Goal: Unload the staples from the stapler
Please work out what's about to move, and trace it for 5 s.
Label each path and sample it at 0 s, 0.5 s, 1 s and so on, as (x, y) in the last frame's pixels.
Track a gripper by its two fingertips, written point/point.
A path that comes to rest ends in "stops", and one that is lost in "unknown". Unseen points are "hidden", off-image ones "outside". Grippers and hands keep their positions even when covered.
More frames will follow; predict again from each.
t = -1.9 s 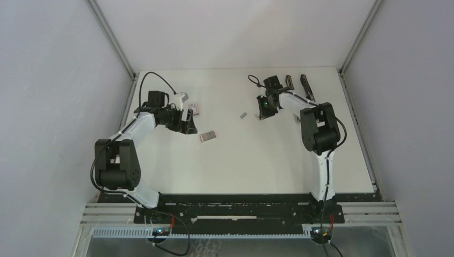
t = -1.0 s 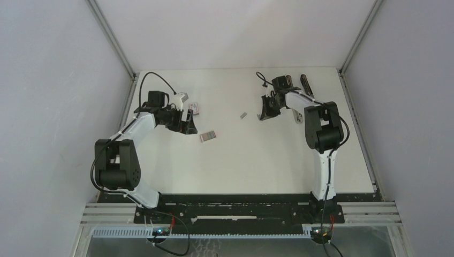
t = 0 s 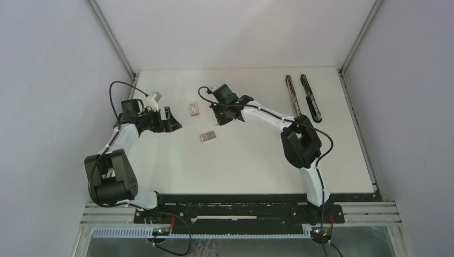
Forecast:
short staple strip: (216, 125) (207, 130) (206, 134) (206, 135) (206, 136) (206, 136) (206, 136) hidden hidden hidden hidden
robot's left gripper: (168, 125)/(181, 125) (168, 125)/(181, 126) (167, 124)/(181, 125) (167, 123)/(181, 124) (167, 123)/(181, 125) (167, 123)/(181, 125) (170, 124)/(183, 125) (184, 128)/(193, 126) (194, 125)/(203, 121) (199, 126)/(207, 121) (201, 126)/(209, 121)
robot's right gripper: (220, 122)/(220, 122) (209, 129)/(209, 128) (207, 132)/(207, 132) (207, 133)/(207, 133) (207, 134)/(207, 134) (208, 134)/(210, 134) (210, 136)/(211, 134) (211, 142)/(213, 140) (210, 141)/(211, 140) stops

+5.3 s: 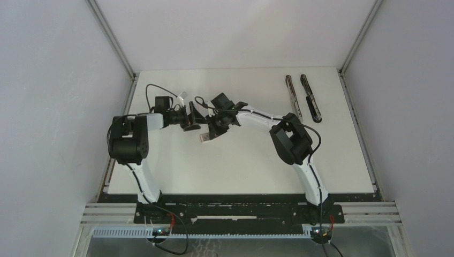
short staple strip: (207, 136) (207, 136) (207, 136) (207, 136) (209, 138) (210, 139) (210, 139) (210, 139) (210, 139) (211, 139) (215, 141)
robot's left gripper: (201, 127)/(209, 122) (203, 130)/(210, 125) (203, 131)/(210, 126) (204, 133)/(211, 128) (207, 138)/(213, 133) (207, 139)/(213, 134) (207, 139)/(213, 134) (207, 139)/(213, 134) (207, 139)/(213, 134) (208, 135)/(215, 131) (217, 136)/(225, 133)
robot's right gripper: (210, 139)/(211, 139) (210, 143)/(211, 142) (210, 143)/(211, 143) (214, 141)/(216, 141) (218, 139)/(221, 138) (214, 139)/(215, 139) (212, 139)/(214, 139) (211, 141)/(213, 141) (219, 131)/(222, 131) (239, 118)/(249, 113) (249, 110)/(260, 98)

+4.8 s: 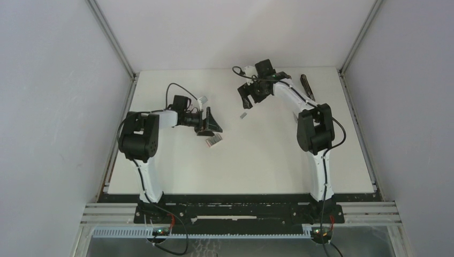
robot's left gripper: (215, 135)/(222, 131) (210, 132)/(218, 128) (190, 127)/(198, 124) (195, 129)/(203, 128) (201, 131)/(208, 130) (201, 133)/(208, 131) (201, 134)/(208, 132) (201, 134)/(208, 133) (204, 133)/(212, 132) (210, 139)/(217, 139) (211, 145)/(217, 146)
robot's right gripper: (245, 107)/(257, 99) (247, 116)/(254, 102) (247, 123)/(246, 107) (246, 120)/(244, 105) (247, 120)/(245, 111) (246, 121)/(243, 110) (248, 128)/(244, 117) (241, 128)/(241, 118) (241, 128)/(243, 122) stops

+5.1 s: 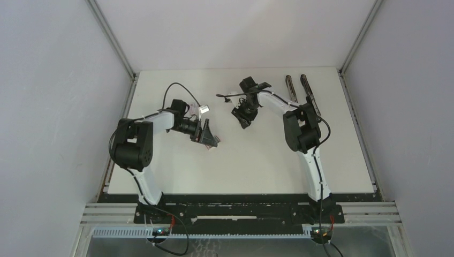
grey staple strip: hidden hidden hidden hidden hidden (238, 123) (237, 124) (236, 124) (232, 124) (220, 131) (214, 137)
robot's left gripper: (211, 144)/(217, 145) (203, 136)/(211, 136) (206, 140)/(215, 139) (209, 144)/(217, 144) (205, 143)/(213, 143) (200, 139)/(207, 139) (200, 138)/(207, 139) (199, 138)/(206, 138) (196, 136)/(203, 136) (181, 131)/(189, 130) (169, 133)/(178, 132)
robot's right gripper: (243, 128)/(247, 123) (244, 128)/(246, 123) (243, 128)/(245, 123) (242, 128)/(245, 124) (242, 126)/(244, 123) (240, 125)/(242, 122) (240, 124)/(241, 122) (239, 125)/(240, 123) (236, 126)/(236, 125) (221, 129)/(222, 127) (214, 138)/(214, 136)

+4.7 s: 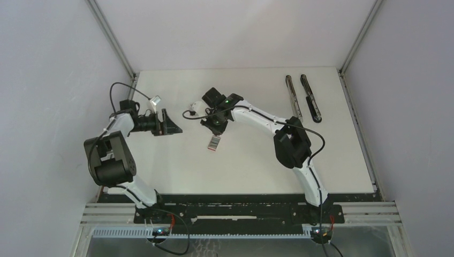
robot's left gripper: (174, 132)/(182, 130) (169, 133)/(177, 132) (169, 132)/(178, 132) (170, 133)/(178, 133) (170, 133)/(178, 133) (170, 133)/(178, 133) (171, 133)/(178, 133) (171, 133)/(178, 133) (175, 133)/(183, 134) (193, 142)/(202, 144) (205, 144)/(215, 147)
robot's right gripper: (216, 134)/(217, 132) (214, 139)/(215, 138) (215, 140)/(215, 138) (215, 141)/(215, 139) (215, 141)/(216, 139) (215, 141)/(216, 140) (215, 142)/(216, 140) (215, 136)/(217, 130) (220, 131)/(225, 120) (235, 125)/(245, 111) (251, 116)/(263, 102)

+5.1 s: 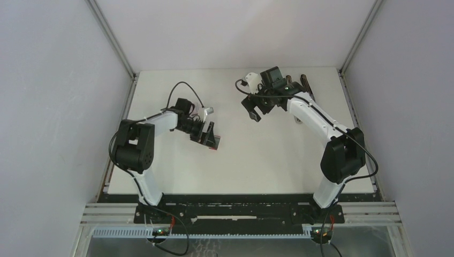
open tray of staples: (214, 142) hidden (222, 136) stops
red and white staple box sleeve: (194, 109) hidden hidden (194, 109) (194, 109) (194, 109) (194, 110) (196, 115) (200, 121) stops
grey staple strip: (214, 142) hidden hidden (222, 136) stops
robot's left gripper: (208, 144)/(217, 147) (223, 146)/(231, 150) (225, 139)/(234, 142) (191, 86)/(203, 88) (194, 99)/(205, 96) (195, 97)/(205, 94) (195, 102)/(205, 97) (194, 109)/(204, 105) (196, 118)/(204, 113) (197, 122)/(205, 118) (188, 119)/(196, 115)
robot's right gripper: (251, 117)/(263, 104) (254, 115)/(267, 102) (258, 114)/(271, 101) (256, 115)/(269, 102) (256, 116)/(268, 103) (253, 118)/(265, 104) (253, 118)/(265, 104) (253, 119)/(265, 104) (252, 120)/(263, 105) (248, 140)/(250, 121) (235, 136)/(231, 118)

